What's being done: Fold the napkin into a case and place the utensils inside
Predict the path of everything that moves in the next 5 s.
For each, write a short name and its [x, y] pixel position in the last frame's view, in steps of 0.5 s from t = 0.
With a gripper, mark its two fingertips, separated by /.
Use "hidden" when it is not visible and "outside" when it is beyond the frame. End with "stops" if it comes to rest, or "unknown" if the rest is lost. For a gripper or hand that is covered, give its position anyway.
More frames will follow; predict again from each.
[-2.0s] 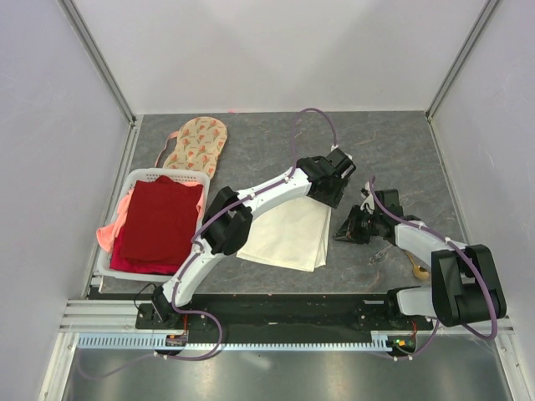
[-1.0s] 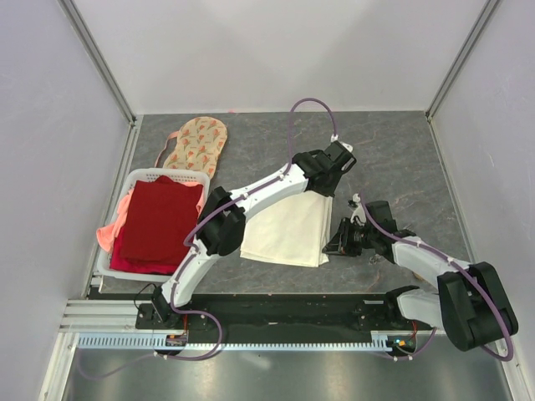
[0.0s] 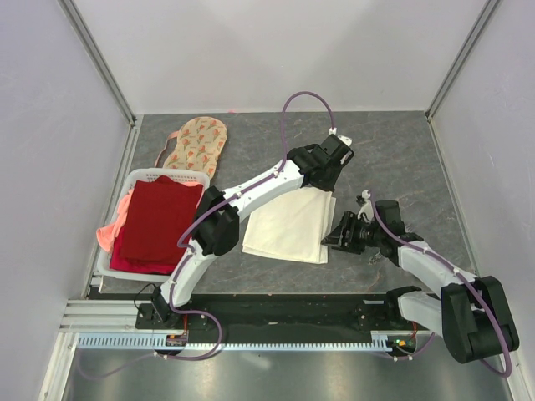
robot's left gripper: [328, 187]/[328, 187] [330, 186]/[330, 186] [333, 188]/[333, 188] [329, 185]/[351, 192] [297, 178]/[317, 183] [265, 230]/[282, 234] [299, 246]/[312, 252] [326, 249]/[336, 255] [330, 251]/[337, 255] [327, 253]/[334, 257] [334, 254]/[334, 254]
robot's right gripper: [322, 242]/[331, 246] [314, 246]/[326, 250] [320, 250]/[320, 250] [323, 242]/[335, 248] [330, 230]/[345, 234] [342, 231]/[343, 232] [337, 238]/[345, 240] [338, 252]/[342, 253] [338, 254]/[338, 254] stops

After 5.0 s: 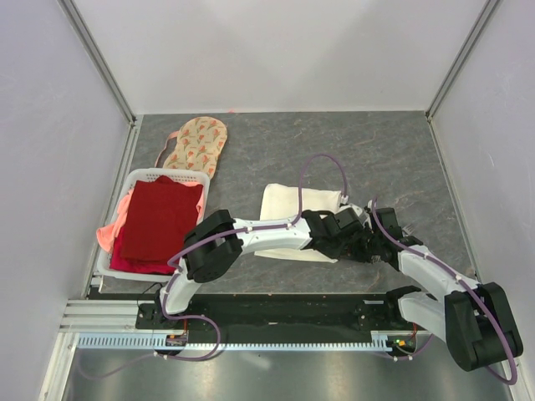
robot's left gripper: [334, 254]/[334, 254] [330, 250]/[338, 254] [287, 183]/[287, 183] [278, 195]/[278, 195] [263, 213]/[263, 213] [254, 194]/[258, 194] [241, 205]/[244, 204] [241, 210]/[244, 209] [240, 211]/[243, 210] [238, 211]/[241, 210] [234, 214]/[242, 211]
robot's right gripper: [337, 254]/[337, 254] [340, 254]/[343, 255] [334, 239]/[336, 240] [336, 254]/[336, 254] [344, 236]/[345, 237] [309, 234]/[328, 228] [279, 277]/[292, 266] [279, 274]/[289, 266] [275, 270]/[283, 262] [278, 270]/[286, 264] [278, 263]/[278, 262]

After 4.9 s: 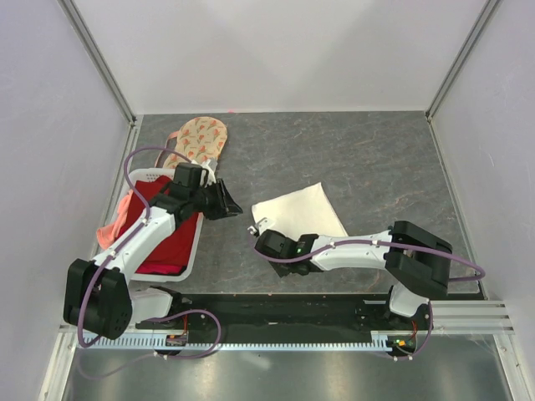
cream cloth napkin: [301, 228] [303, 225] [305, 223] [306, 223] [307, 224] [304, 225] [300, 226] [306, 228] [301, 230] [278, 234] [272, 236]
robot's left gripper: [236, 212]/[241, 210] [240, 217]/[252, 208] [247, 212]/[259, 201] [252, 211]/[263, 200] [261, 207]/[263, 205] [254, 205]/[254, 205] [261, 197]/[261, 197] [274, 199]/[274, 199] [274, 204]/[274, 204] [236, 213]/[236, 213] [232, 218]/[232, 218]
robot's right gripper: [279, 267]/[282, 264] [275, 251]/[275, 251] [284, 238]/[284, 238] [285, 238]/[285, 238] [289, 236]/[289, 236] [279, 258]/[279, 258] [292, 246]/[292, 246] [308, 251]/[308, 251] [309, 252]/[309, 252] [267, 266]/[267, 266] [266, 270]/[266, 270]

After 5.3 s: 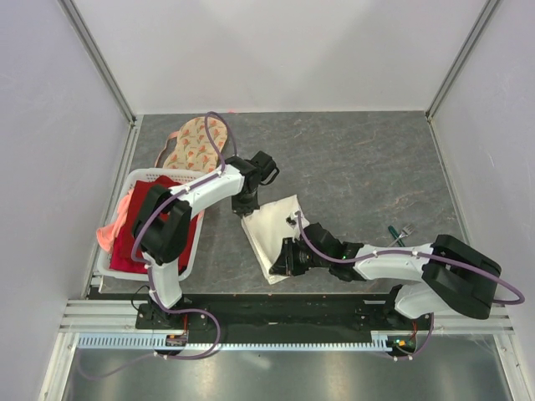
robot's left gripper: [242, 215]/[242, 215] [242, 208]/[242, 208] [241, 210]/[241, 210] [242, 209]/[242, 209] [248, 210]/[248, 210] [261, 208]/[261, 208] [263, 209]/[263, 209] [263, 211]/[263, 211] [264, 210]/[264, 210] [265, 210]/[265, 210] [258, 205]/[279, 201]
robot's right gripper: [271, 272]/[273, 272] [272, 255]/[284, 255] [259, 218]/[259, 218] [256, 211]/[256, 211] [256, 211]/[256, 211] [260, 215]/[260, 215] [271, 213]/[278, 214] [266, 245]/[278, 244] [264, 259]/[275, 258] [273, 261]/[273, 261] [282, 260]/[282, 260]

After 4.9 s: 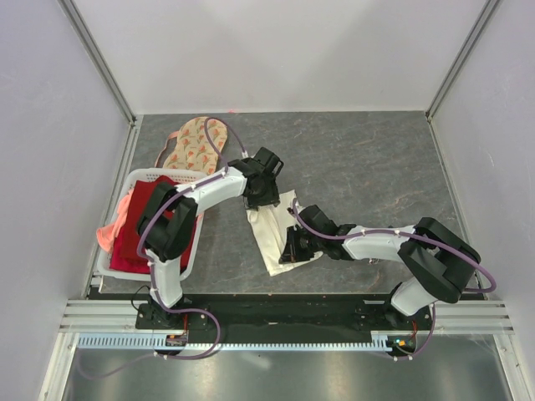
cream cloth napkin: [283, 233] [282, 231] [282, 230] [286, 230] [295, 230] stops
robot's left gripper: [258, 208]/[276, 205] [256, 194]/[268, 192] [247, 200]/[247, 200] [259, 203]/[259, 203] [266, 200]/[266, 200] [266, 200]/[266, 200] [266, 200]/[272, 199] [264, 198]/[269, 198] [265, 199]/[272, 199] [266, 201]/[274, 201] [271, 200]/[271, 200]
robot's right gripper: [281, 261]/[281, 261] [285, 258]/[285, 258] [287, 258]/[287, 258] [288, 259]/[288, 259] [288, 255]/[296, 254] [278, 215]/[290, 214] [280, 206]/[284, 206] [275, 202]/[280, 202] stops

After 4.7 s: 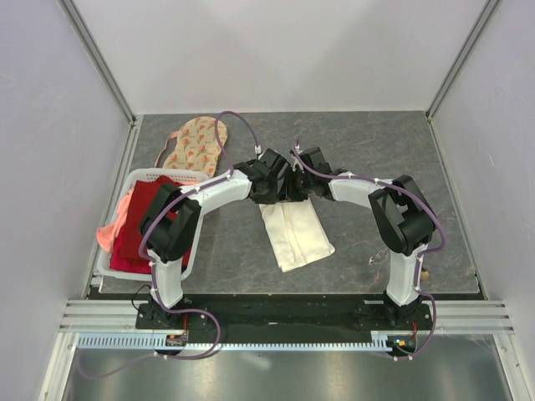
robot's left gripper: [268, 202]/[271, 202] [273, 200]/[273, 200] [276, 202]/[276, 202] [276, 200]/[279, 200] [281, 203]/[282, 203] [282, 204]/[282, 204] [284, 198]/[284, 198] [287, 197]/[287, 197] [287, 191]/[295, 191] [283, 210]/[291, 210] [302, 240]/[316, 247]
robot's right gripper: [277, 200]/[279, 200] [275, 199]/[276, 199] [286, 210]/[294, 210] [292, 254]/[301, 254] [288, 256]/[296, 256] [297, 255]/[297, 255] [304, 255]/[304, 255] [302, 254]/[302, 254] [295, 251]/[304, 252] [327, 232]/[343, 236] [327, 240]/[336, 243]

